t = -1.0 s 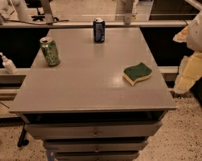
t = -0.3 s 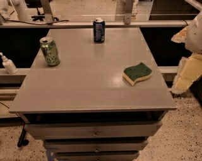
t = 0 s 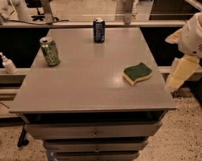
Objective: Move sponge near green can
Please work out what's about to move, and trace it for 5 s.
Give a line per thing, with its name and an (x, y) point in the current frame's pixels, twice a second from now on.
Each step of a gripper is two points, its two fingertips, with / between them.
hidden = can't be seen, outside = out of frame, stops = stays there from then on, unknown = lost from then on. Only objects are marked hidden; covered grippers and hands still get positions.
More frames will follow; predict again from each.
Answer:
green and yellow sponge: (137, 74) (137, 74) (137, 74) (137, 73) (136, 72) (136, 69) (135, 63) (129, 58) (111, 55) (91, 54) (77, 52)
robot gripper with yellow fingers: (168, 90)/(166, 40) (155, 85)/(156, 43) (146, 85)/(148, 49) (141, 83)/(144, 54) (136, 80)/(139, 59) (132, 76)/(135, 60) (131, 70)/(134, 56) (124, 65)/(127, 52) (107, 62)/(110, 48) (86, 61)/(90, 48) (70, 58)/(75, 46)

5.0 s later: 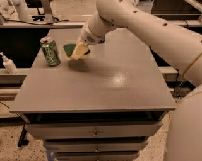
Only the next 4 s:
green and yellow sponge: (77, 52) (72, 52) (69, 53) (69, 52) (70, 51) (71, 54) stops
robot gripper with yellow fingers: (70, 58)/(75, 46) (66, 58)/(71, 46) (63, 59)/(68, 47) (63, 59)/(68, 47) (65, 58)/(69, 45) (68, 62)/(72, 39) (72, 63)/(76, 34) (88, 56)/(91, 27) (104, 47)/(106, 16)

